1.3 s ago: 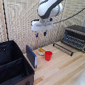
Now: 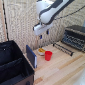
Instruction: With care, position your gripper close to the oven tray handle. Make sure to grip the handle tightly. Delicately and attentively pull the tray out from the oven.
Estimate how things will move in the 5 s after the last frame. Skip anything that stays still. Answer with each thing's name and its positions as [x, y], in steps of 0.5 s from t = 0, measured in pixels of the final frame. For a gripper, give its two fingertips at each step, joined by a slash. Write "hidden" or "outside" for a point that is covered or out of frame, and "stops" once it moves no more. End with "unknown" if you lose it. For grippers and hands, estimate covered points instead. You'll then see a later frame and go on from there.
gripper: [47, 34]/[42, 37] [49, 33]/[43, 38] [51, 32]/[46, 38] [54, 34]/[50, 39] [59, 34]/[55, 39] [63, 33]/[59, 39] [65, 35]/[62, 40] [69, 36]/[66, 41] [72, 37]/[69, 42] [74, 39]/[70, 44] [73, 39]/[72, 41]

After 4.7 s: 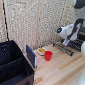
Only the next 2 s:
wire oven tray: [77, 39] [77, 39] [76, 39] [75, 40] [73, 41]
gripper: [74, 38]/[71, 43] [73, 39]/[73, 40] [73, 39]/[73, 39] [71, 39]/[71, 39] [68, 40]/[68, 40]

